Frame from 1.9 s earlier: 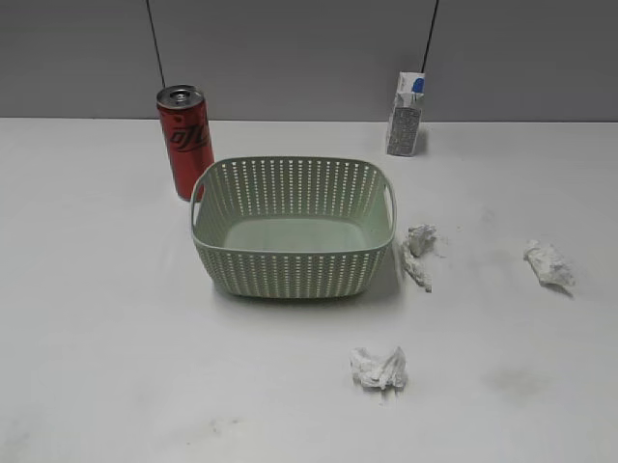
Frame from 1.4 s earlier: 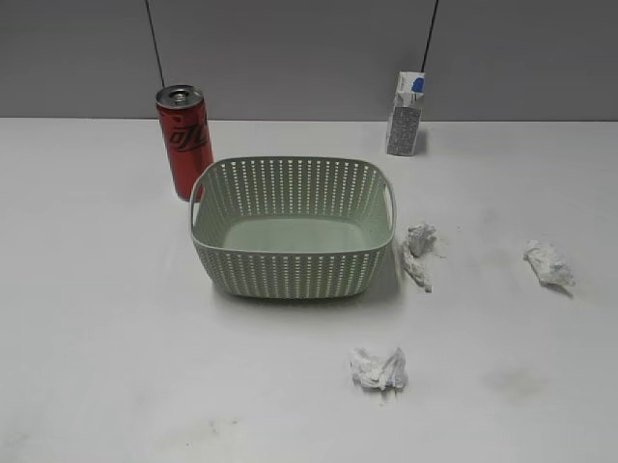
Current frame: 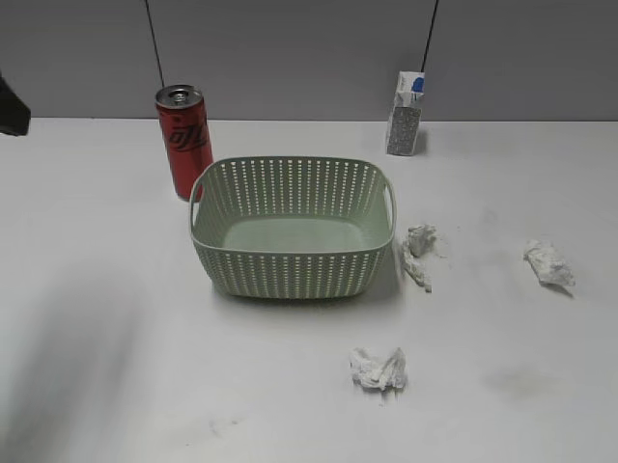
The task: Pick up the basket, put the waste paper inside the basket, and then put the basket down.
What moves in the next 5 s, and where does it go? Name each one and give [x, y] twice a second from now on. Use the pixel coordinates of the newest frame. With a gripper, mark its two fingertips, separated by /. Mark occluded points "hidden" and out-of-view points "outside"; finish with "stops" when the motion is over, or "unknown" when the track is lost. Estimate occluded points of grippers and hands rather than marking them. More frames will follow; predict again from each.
green perforated plastic basket: [294, 228] [294, 228] [294, 228] [290, 230] [282, 236] [246, 238] [201, 239] stops
crumpled white paper wad: [549, 265] [549, 265] [549, 265] [549, 265] [549, 265] [549, 265] [549, 265] [549, 265] [551, 268] [539, 239] [465, 231]
robot's left gripper: outside/[22, 128] [126, 157]/[181, 161] [170, 187]/[221, 192] [182, 218]/[224, 223] [205, 229]/[208, 230] [173, 185]/[173, 185] [112, 239]/[112, 239] stops
robot's right gripper: outside outside outside outside outside outside outside [611, 239]/outside [534, 259]/[577, 257] [544, 271]/[549, 271] [393, 141]/[397, 140]

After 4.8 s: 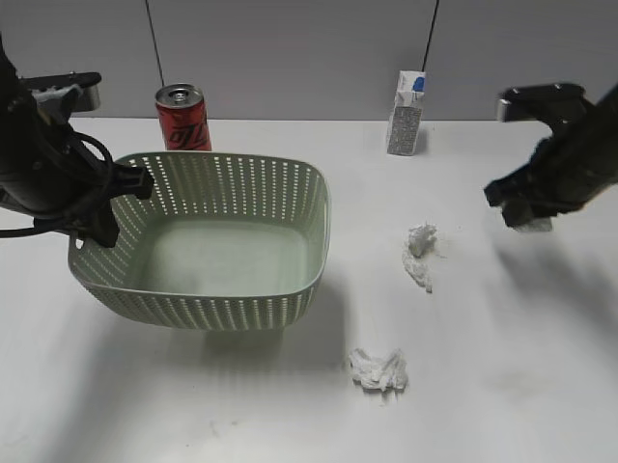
green perforated plastic basket: [201, 240] [201, 239] [202, 238] [202, 238] [202, 238] [202, 238] [203, 236] [205, 232] [204, 235] [175, 248] [155, 259]
crumpled white paper wad: [529, 216] [396, 246] [263, 277] [258, 283] [253, 288] [253, 288] [254, 286] [256, 283] [247, 289] [219, 300] [195, 313]
long twisted white paper: [418, 255] [418, 255] [418, 255] [418, 255] [418, 255] [426, 242] [376, 201] [277, 151] [212, 264] [186, 276] [164, 288]
robot's left gripper: [114, 241]/[114, 241] [114, 241]/[114, 241] [114, 240]/[114, 240] [114, 240]/[114, 240] [114, 240]/[114, 240] [114, 240]/[114, 240] [115, 239]/[115, 239] [118, 234]/[118, 234] [118, 238]/[118, 238] [84, 247]/[84, 247] [62, 253]/[62, 253]
robot's right gripper: [506, 218]/[510, 217] [283, 129]/[287, 128] [236, 208]/[287, 185] [389, 143]/[437, 132] [397, 233]/[436, 225] [413, 248]/[425, 245] [395, 105]/[397, 105] [247, 138]/[251, 137] [227, 169]/[280, 150] [323, 145]/[372, 117] [364, 321]/[409, 290]

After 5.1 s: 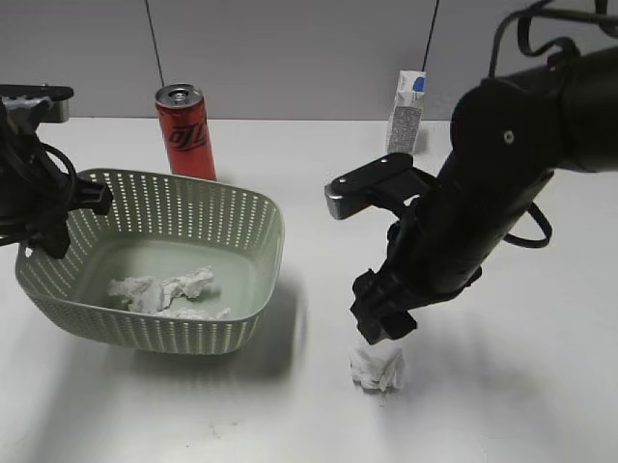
green perforated plastic basket: [152, 260] [154, 256] [154, 256] [155, 254] [166, 245] [170, 240] [182, 231] [192, 225] [219, 229] [288, 207] [363, 209]
crumpled white paper wad: [191, 315] [195, 311] [195, 311] [197, 309] [209, 296] [212, 291] [225, 277] [233, 263] [256, 271] [312, 247] [383, 245]
long twisted white paper: [160, 289] [163, 286] [163, 286] [165, 283] [177, 273] [182, 271] [192, 262] [199, 258] [220, 270] [288, 244] [364, 241]
crumpled white paper wad: [379, 370] [379, 370] [379, 372] [324, 203] [232, 146] [251, 247] [264, 236] [266, 226] [279, 233] [340, 219] [405, 226]
robot's left gripper: [62, 253]/[62, 253] [65, 249]/[65, 249] [66, 248]/[66, 248] [67, 247]/[67, 247] [80, 241]/[80, 241] [81, 239]/[81, 239] [97, 234]/[97, 234] [101, 229]/[102, 229] [65, 220]/[129, 217] outside/[69, 122] outside
robot's right gripper: [367, 332]/[412, 301] [355, 372]/[403, 348] [383, 377]/[387, 375] [336, 217]/[338, 217] [237, 157]/[243, 156] [210, 190]/[266, 179] [277, 208]/[328, 201] [294, 218]/[301, 218] [301, 222]/[301, 222] [383, 186]/[383, 186] [446, 208]/[447, 209]

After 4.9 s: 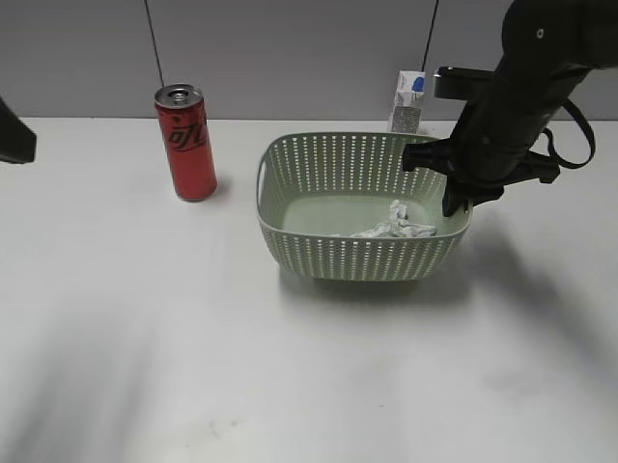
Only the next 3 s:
green perforated plastic basket: [364, 206] [356, 224] stops
crumpled white paper wad: [384, 242] [378, 258] stops
long twisted white paper: [365, 238] [357, 257] stops
crumpled white paper wad: [408, 223] [392, 240] stops
robot's left gripper: outside/[15, 156] outside outside stops
robot's right gripper: [447, 211]/[447, 211] [417, 211]/[455, 213] [507, 119]/[556, 110] [592, 82]/outside outside outside outside

